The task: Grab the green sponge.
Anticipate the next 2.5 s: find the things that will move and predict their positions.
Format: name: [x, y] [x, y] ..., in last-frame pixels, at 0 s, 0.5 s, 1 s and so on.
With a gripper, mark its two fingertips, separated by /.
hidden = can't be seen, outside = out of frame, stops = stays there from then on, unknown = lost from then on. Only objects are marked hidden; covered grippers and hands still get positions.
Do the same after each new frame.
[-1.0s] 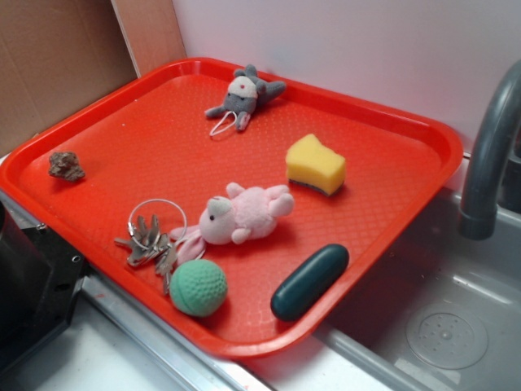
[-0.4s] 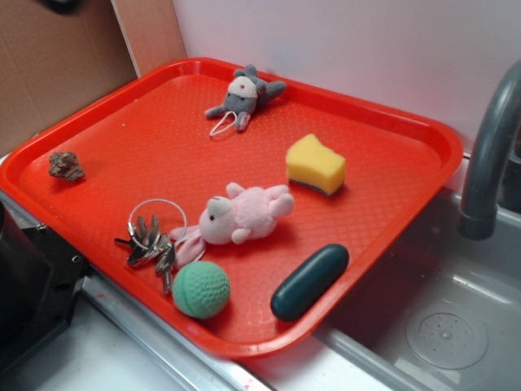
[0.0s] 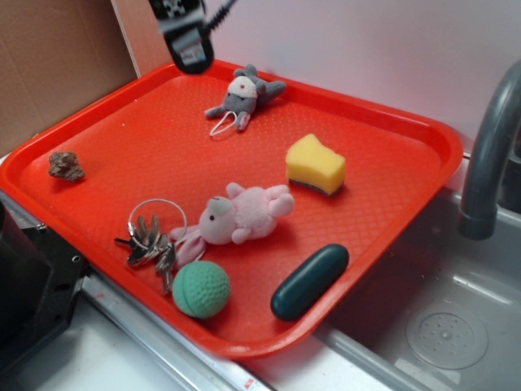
yellow sponge with green scouring pad: [315, 165] [315, 165] [317, 166] [311, 151] [281, 94] [135, 22]
robot's right gripper: [200, 30]/[207, 65] [281, 78]/[273, 118] [330, 131]/[314, 169] [329, 139]/[312, 163] [273, 85]/[268, 97] [106, 12]/[111, 19]

